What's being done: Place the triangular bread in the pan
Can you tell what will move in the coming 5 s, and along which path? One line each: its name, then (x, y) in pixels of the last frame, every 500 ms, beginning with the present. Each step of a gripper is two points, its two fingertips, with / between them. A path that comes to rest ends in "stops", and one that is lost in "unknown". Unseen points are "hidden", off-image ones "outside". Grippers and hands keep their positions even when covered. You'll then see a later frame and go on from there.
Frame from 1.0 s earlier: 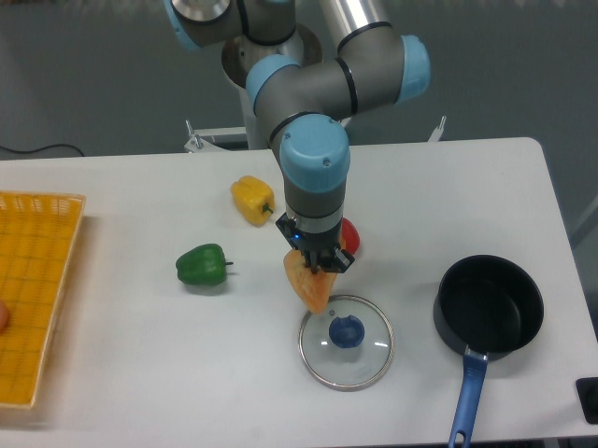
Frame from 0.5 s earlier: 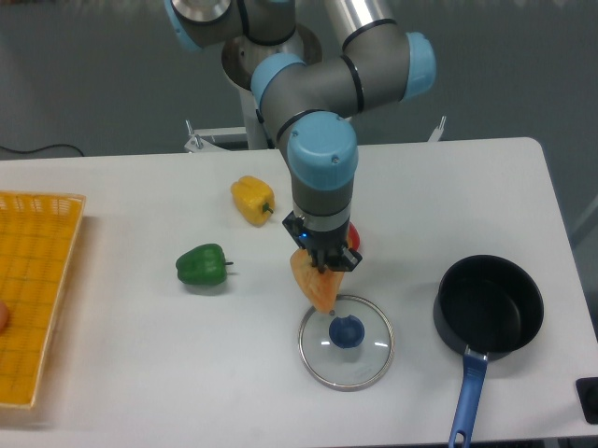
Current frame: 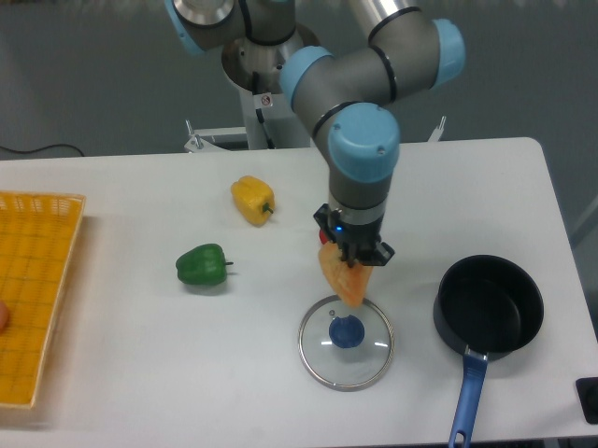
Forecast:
triangular bread: (345, 273) (380, 276) (414, 279) (440, 278) (462, 284) (478, 298) (484, 305) (487, 311) (488, 314) (482, 313) (475, 312)
gripper: (353, 261)/(346, 256) (389, 261)/(383, 256) (425, 267)/(418, 262) (454, 267)/(448, 262) (474, 271)/(468, 266) (489, 286)/(482, 281) (498, 296)/(492, 291) (499, 300)/(493, 295) (499, 304)/(493, 300) (503, 309)/(484, 293) (514, 316)/(471, 280)

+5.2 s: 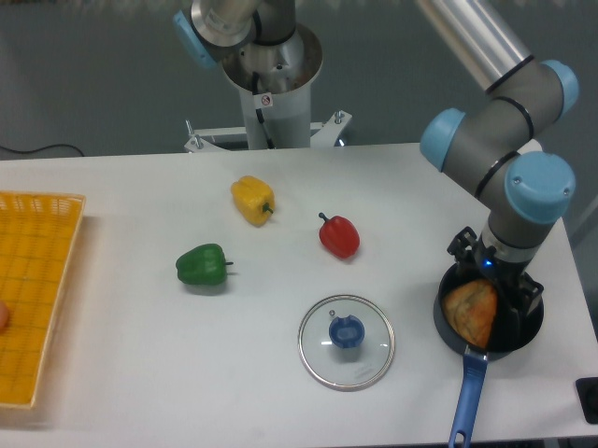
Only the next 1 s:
gripper: (506, 308)/(464, 272) (489, 283)/(448, 247) (463, 262)/(423, 224)

